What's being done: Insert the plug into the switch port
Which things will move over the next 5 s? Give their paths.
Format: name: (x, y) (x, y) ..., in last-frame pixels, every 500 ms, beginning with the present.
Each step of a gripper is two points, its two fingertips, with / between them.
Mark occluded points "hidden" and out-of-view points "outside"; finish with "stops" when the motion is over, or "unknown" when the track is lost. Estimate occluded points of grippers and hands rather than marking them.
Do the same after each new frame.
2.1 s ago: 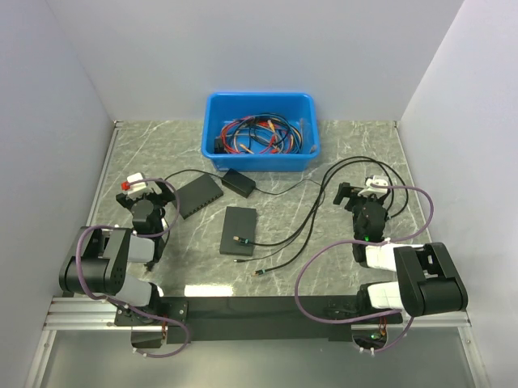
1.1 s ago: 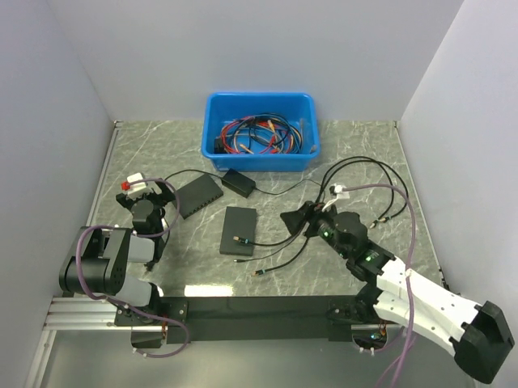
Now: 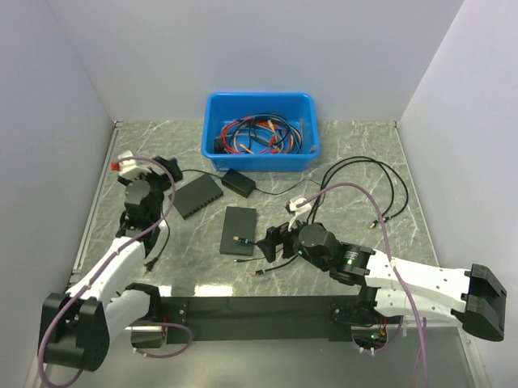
robot's left gripper: (151, 169)/(174, 159) (188, 192)/(209, 188) (187, 202)/(209, 198) (183, 208)/(204, 202) (182, 218)/(202, 211) (182, 218)/(202, 212) (183, 219)/(203, 213) (184, 219)/(203, 214) (185, 220)/(204, 215) stops
robot's right gripper: (258, 243)/(280, 230) (254, 225)/(279, 216) (257, 212)/(281, 207) (249, 239)/(271, 230) (241, 246)/(261, 234) (236, 244)/(255, 231) (236, 245)/(255, 233) (233, 247)/(251, 235) (232, 273)/(248, 259) (239, 267)/(254, 257) (237, 264)/(252, 254)

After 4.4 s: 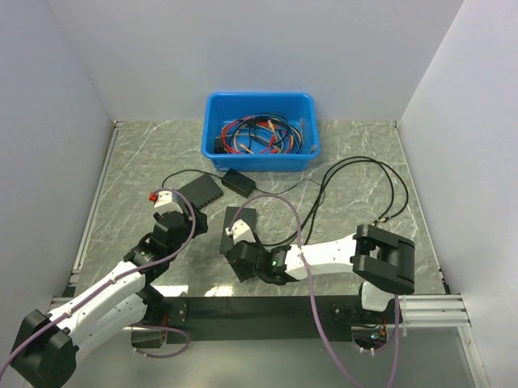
robot's left gripper: (185, 221)/(204, 215) (187, 223)/(206, 218) (189, 223)/(208, 218) (189, 223)/(208, 218) (188, 223)/(208, 218) (188, 223)/(207, 218) (188, 223)/(207, 218) (188, 223)/(207, 218) (187, 223)/(207, 218) (208, 220)/(223, 220) (246, 239)/(258, 244)
robot's right gripper: (238, 268)/(253, 257) (237, 264)/(252, 254) (233, 262)/(244, 254) (232, 268)/(247, 256) (234, 269)/(249, 258) (235, 266)/(246, 258) (235, 266)/(247, 259) (240, 264)/(246, 260) (241, 261)/(241, 261) (261, 265)/(261, 265) (258, 250)/(258, 250)

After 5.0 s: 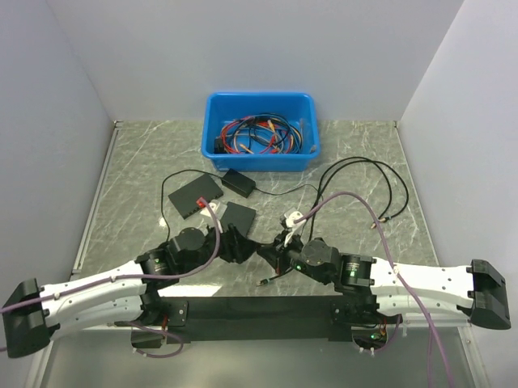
robot's left gripper: (248, 239)/(260, 244) (257, 240)/(269, 244) (265, 236)/(272, 238) (274, 237)/(274, 237) (266, 235)/(266, 235) (263, 236)/(263, 236) (262, 237)/(262, 237) (261, 237)/(261, 237) (261, 237)/(261, 237) (261, 237)/(261, 237) (257, 237)/(259, 237)
robot's right gripper: (258, 250)/(258, 250) (264, 251)/(264, 251) (270, 245)/(270, 245) (271, 245)/(273, 243) (266, 247)/(274, 240) (263, 248)/(267, 244) (262, 247)/(265, 244) (260, 249)/(263, 246) stops

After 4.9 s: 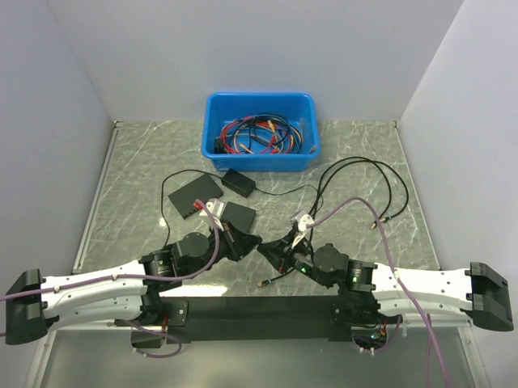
robot's left gripper: (260, 237)/(260, 237) (227, 219)/(240, 218) (209, 210)/(223, 207) (226, 204)/(237, 203) (236, 198)/(245, 198) (233, 200)/(243, 200) (237, 202)/(246, 203) stops
robot's right gripper: (258, 246)/(259, 246) (279, 218)/(280, 218) (263, 221)/(264, 220) (257, 232)/(258, 232) (245, 242)/(246, 241) (260, 240)/(261, 239) (268, 238)/(268, 237) (258, 236)/(259, 236) stops

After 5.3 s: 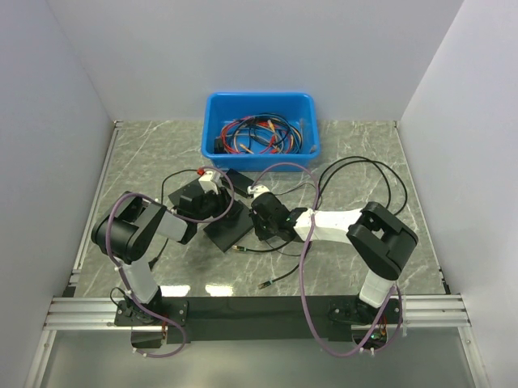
black network switch: (231, 226) (231, 226) (231, 226) (231, 225) (233, 223) (236, 219) (238, 217) (240, 217) stops
robot's left gripper: (235, 204)/(243, 206) (235, 204)/(243, 206) (235, 205)/(243, 206) (237, 204)/(244, 206) (238, 201)/(244, 203) (241, 199)/(248, 201) (244, 196)/(250, 198) (248, 195)/(254, 197) stops
robot's right gripper: (257, 232)/(257, 232) (256, 231)/(256, 231) (256, 232)/(256, 231) (256, 230)/(257, 230) (257, 227)/(257, 226) (261, 223)/(262, 222) (262, 220)/(263, 220) (262, 220)/(268, 217) (254, 211)/(266, 204) (266, 222)/(279, 217) (268, 231)/(276, 227)

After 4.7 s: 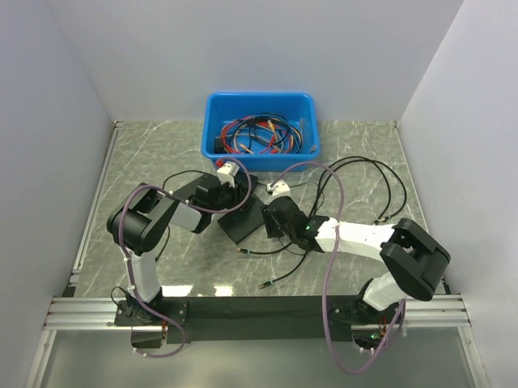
black network switch: (244, 218) (244, 218) (242, 217) (241, 217) (241, 217) (242, 217) (244, 217) (238, 222) (234, 234) stops
black ethernet cable: (318, 203) (318, 203) (318, 203) (318, 203) (318, 203) (318, 203) (318, 203) (318, 204) (304, 207) stops
black ethernet cable: (319, 213) (319, 213) (319, 213) (319, 213) (319, 213) (319, 213) (319, 213) (319, 213) (313, 221) stops
robot's left gripper: (248, 198)/(254, 199) (248, 198)/(254, 199) (248, 197)/(253, 199) (246, 196)/(252, 197) (233, 189)/(244, 189) (223, 223)/(235, 222) (217, 234)/(229, 231) (212, 219)/(223, 215) (231, 204)/(240, 201) (250, 195)/(260, 195) (223, 213)/(234, 212)
robot's right gripper: (266, 226)/(278, 222) (267, 230)/(273, 227) (268, 226)/(269, 225) (264, 225)/(270, 223) (266, 224)/(277, 220) (267, 205)/(278, 204) (257, 206)/(267, 206) (254, 216)/(263, 217) (233, 259)/(242, 256) (238, 253)/(247, 250) (239, 268)/(249, 261)

